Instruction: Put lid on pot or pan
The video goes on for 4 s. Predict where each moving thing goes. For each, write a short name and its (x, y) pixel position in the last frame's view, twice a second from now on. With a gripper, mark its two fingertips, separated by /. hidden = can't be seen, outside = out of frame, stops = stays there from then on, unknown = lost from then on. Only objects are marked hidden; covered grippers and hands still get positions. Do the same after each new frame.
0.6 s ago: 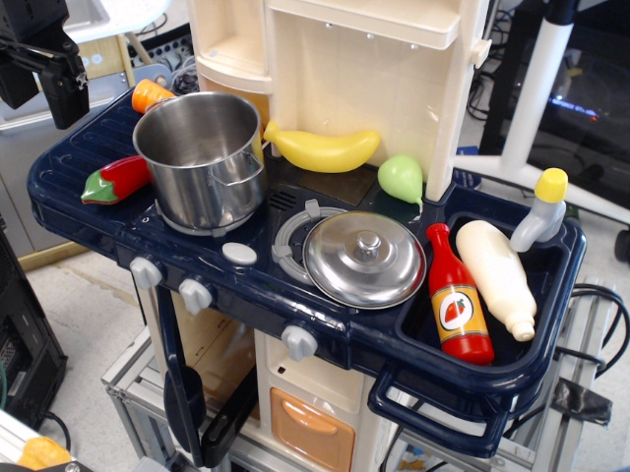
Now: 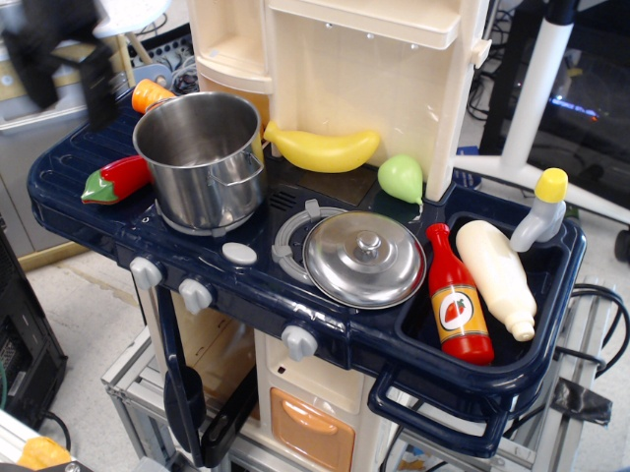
silver metal lid: (364, 259) (364, 259) (364, 259) (364, 259) (361, 256) (350, 247) (303, 207) (210, 143) (202, 127)
black robot gripper: (46, 106)/(100, 127) (168, 144)/(232, 169) (290, 181)/(363, 210) (312, 226)/(381, 255) (321, 246)/(376, 268) (335, 241)/(364, 252) (292, 197)/(318, 208) (200, 133)/(224, 142) (187, 116)/(210, 125)

